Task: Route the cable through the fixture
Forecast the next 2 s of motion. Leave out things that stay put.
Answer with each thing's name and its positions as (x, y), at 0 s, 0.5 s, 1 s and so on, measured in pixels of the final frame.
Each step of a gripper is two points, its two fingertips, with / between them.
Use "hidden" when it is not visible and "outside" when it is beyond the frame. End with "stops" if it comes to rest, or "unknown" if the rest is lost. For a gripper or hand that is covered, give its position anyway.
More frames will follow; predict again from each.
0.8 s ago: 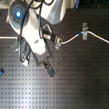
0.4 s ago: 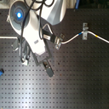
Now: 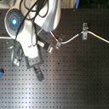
robot's right gripper: (35, 38)/(35, 37) (30, 36)/(29, 35) (29, 30)/(29, 29) (29, 29)/(29, 28) (28, 31)/(29, 30)

